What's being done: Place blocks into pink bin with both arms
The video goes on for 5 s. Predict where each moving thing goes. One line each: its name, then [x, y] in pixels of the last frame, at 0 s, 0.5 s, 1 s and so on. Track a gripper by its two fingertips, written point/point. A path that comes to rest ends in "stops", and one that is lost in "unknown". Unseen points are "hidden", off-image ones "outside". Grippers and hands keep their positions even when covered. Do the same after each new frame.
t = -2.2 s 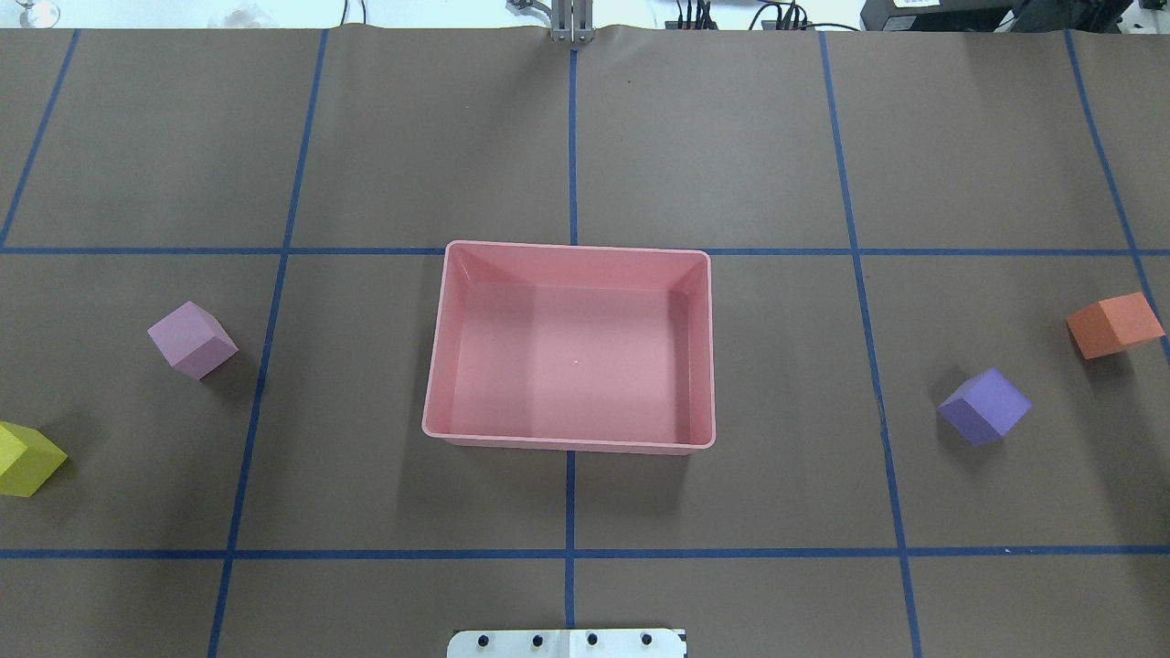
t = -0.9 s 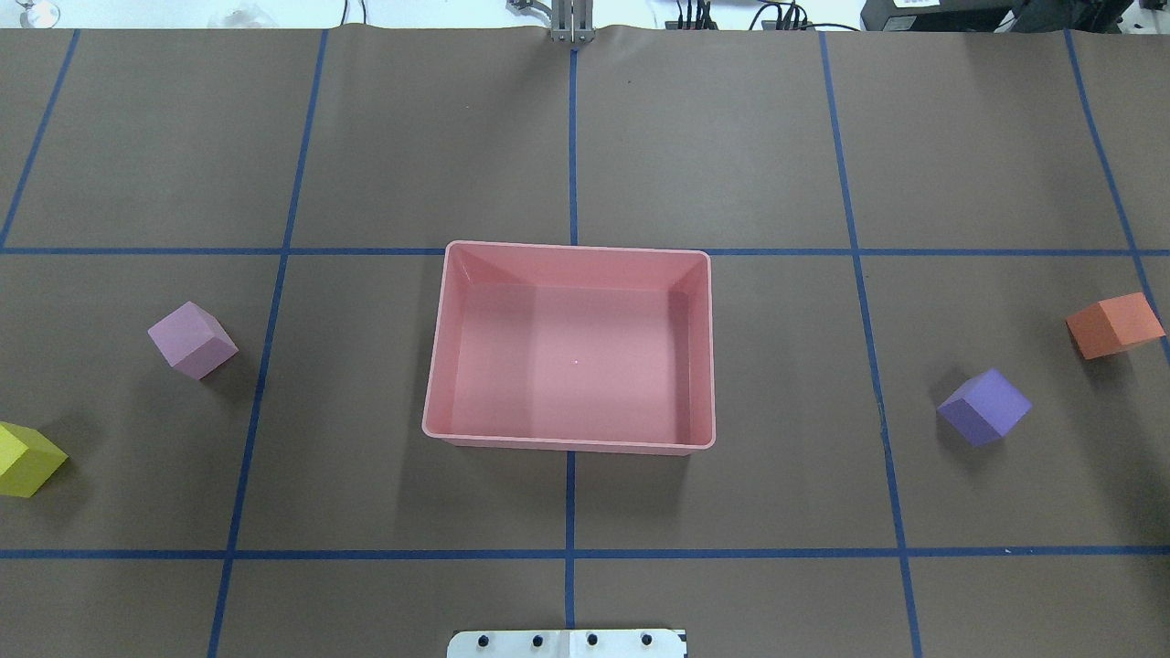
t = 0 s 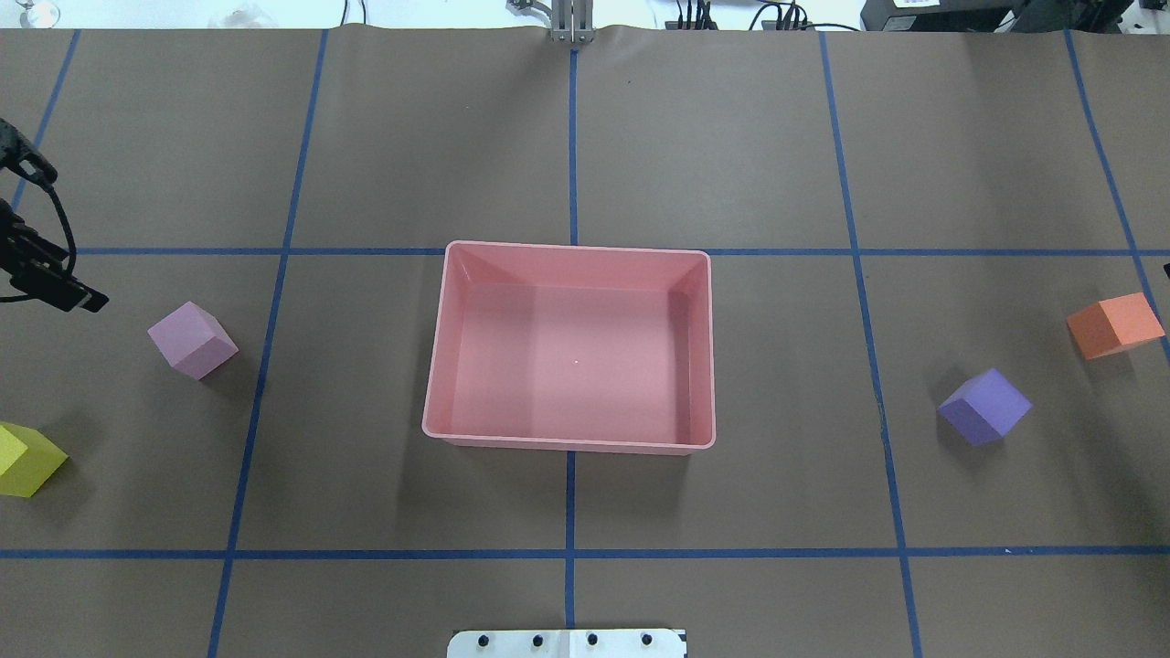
light pink block: [192, 340] [192, 340] [192, 340] [201, 335] [217, 328] [323, 309] [442, 303] [514, 327] [552, 340] stops
robot's left gripper: [63, 260]/[100, 303] [146, 294]/[185, 337] [168, 310]/[206, 353] [187, 327]/[214, 358] [215, 313]/[241, 339] [326, 280]/[364, 290] [463, 303]/[509, 307] [481, 320]/[550, 326] [414, 286]/[484, 302] [224, 239]/[279, 277] [168, 234]/[219, 276]
robot's right gripper: outside [1168, 274]/outside [1168, 275]/outside [1168, 275]/outside [1168, 275]/outside [1168, 278]/outside [1166, 280]/outside [1151, 288]/outside [1043, 312]/[1107, 299] [965, 366]/[1020, 340] [950, 404]/[1002, 370]

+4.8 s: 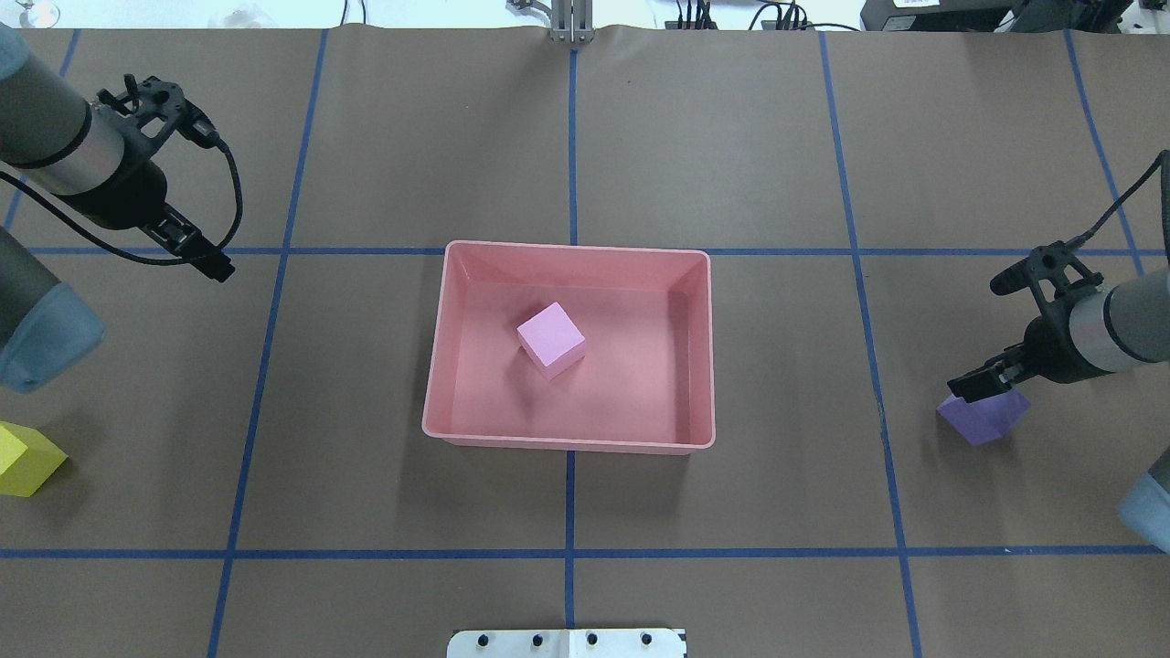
purple block: [984, 406] [979, 405] [969, 404] [838, 334] [700, 288] [629, 326] [623, 334] stops
robot's left gripper: [173, 234]/[223, 275] [166, 235]/[217, 277] [166, 235]/[217, 277] [166, 235]/[217, 277] [159, 243]/[210, 284] [126, 264]/[173, 307] [30, 291]/[73, 340] outside outside outside outside/[19, 469]
robot's right gripper: [953, 393]/[1005, 361] [951, 417]/[999, 384] [923, 403]/[958, 381] [793, 317]/[838, 316] [669, 270]/[722, 281] [599, 283]/[670, 298] [616, 274]/[696, 287] [722, 226]/[803, 227] [826, 206]/[905, 197] [879, 210]/[957, 197] [890, 210]/[967, 197]

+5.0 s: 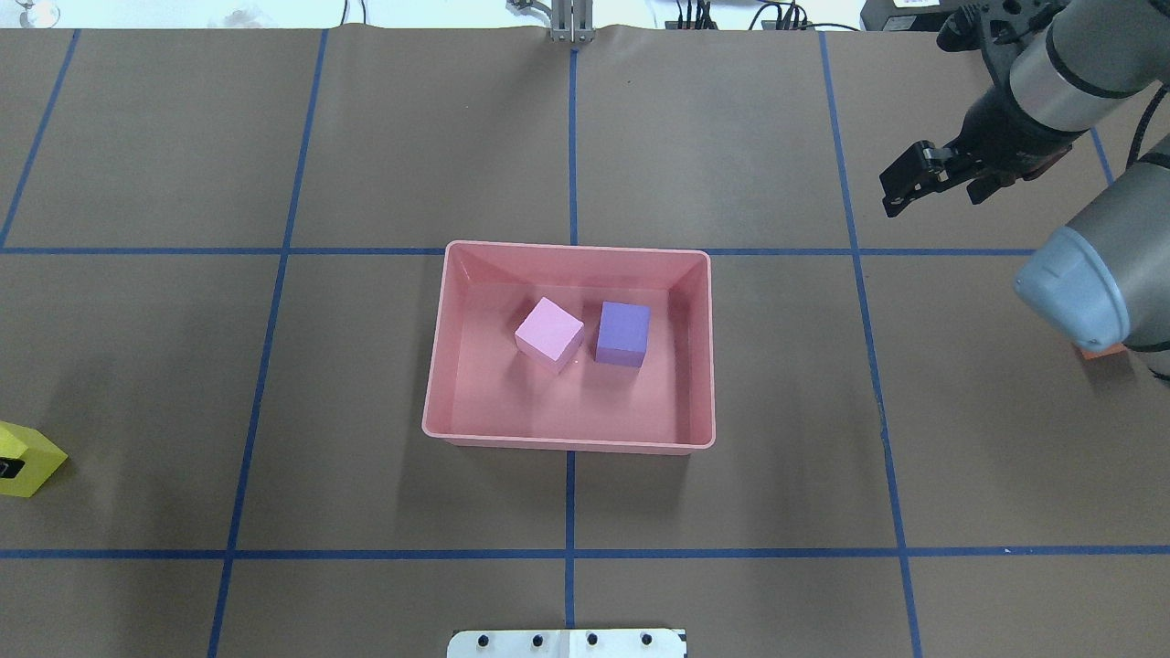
yellow block: [24, 459] [26, 457] [55, 439] [198, 334] [347, 302] [447, 339] [481, 403] stops
robot's left gripper: outside/[18, 468] outside/[27, 477] [25, 436]/[54, 458] [168, 330]/[204, 349] [322, 276]/[366, 289] [421, 317]/[469, 329] [421, 329]/[500, 348] stops
robot's right gripper: [889, 210]/[967, 197] [898, 216]/[976, 203] [925, 230]/[1000, 212] [1016, 248]/[1087, 222] [1084, 276]/[1146, 250] [1147, 309]/outside [1168, 332]/outside [1161, 327]/outside [1139, 301]/outside [1099, 291]/[1157, 279] [1096, 299]/[1151, 287]

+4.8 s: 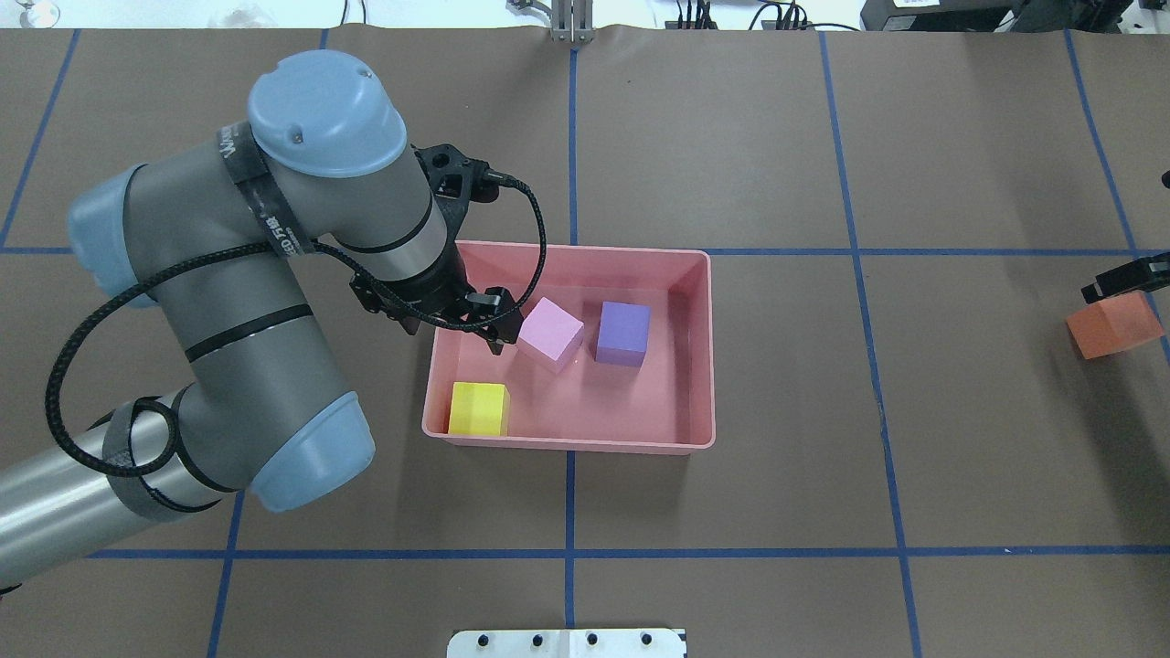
orange block: [1113, 325] [1113, 325] [1110, 322] [1079, 294] [1048, 266] [975, 264] [845, 296] [715, 328] [664, 373] [656, 389] [656, 389]
robot's left gripper: [422, 328]/[499, 347] [426, 325]/[502, 344] [427, 325]/[502, 344] [428, 325]/[503, 343] [399, 318]/[473, 337] [235, 267]/[307, 295] [85, 212]/[148, 247] [8, 186]/[61, 223] outside/[42, 229] outside outside
robot's right gripper: [1090, 295]/[1145, 283] [1102, 307]/[1160, 294] [1093, 313]/[1151, 299] [1087, 315]/[1131, 303] [1049, 270]/[1092, 261] [931, 227]/[980, 227] [755, 258]/[806, 268] [650, 321]/[702, 332] [627, 327]/[705, 343] [705, 276]/[788, 282] [893, 221]/[974, 210]

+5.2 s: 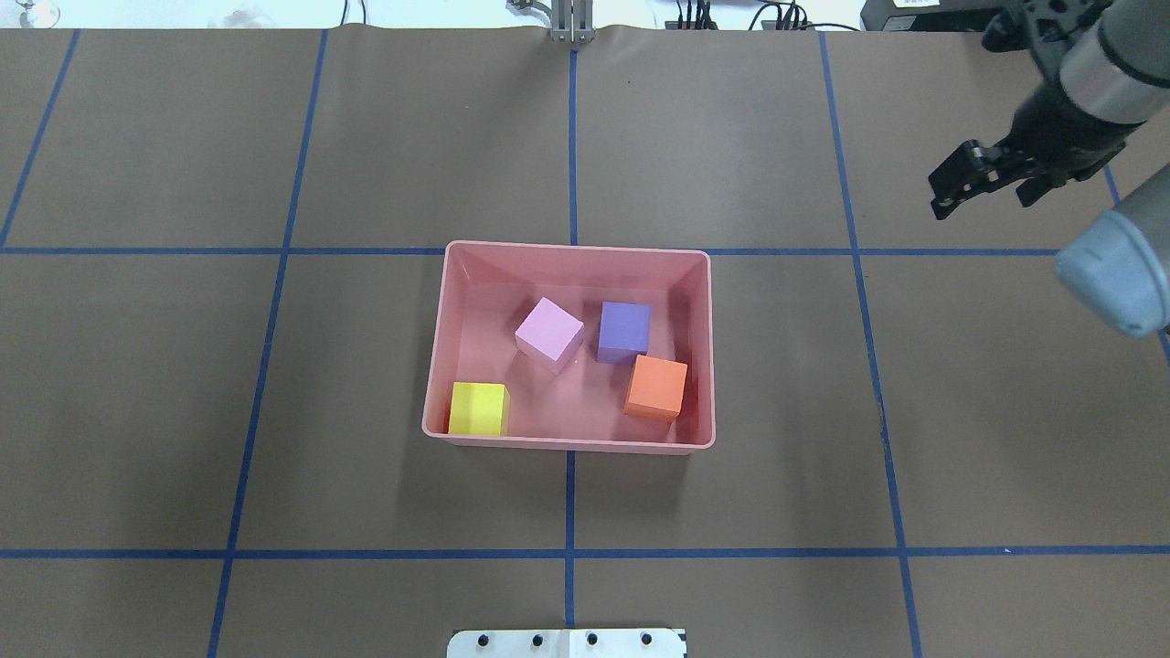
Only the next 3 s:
robot's right gripper: [997, 204]/[1075, 188] outside outside outside stops

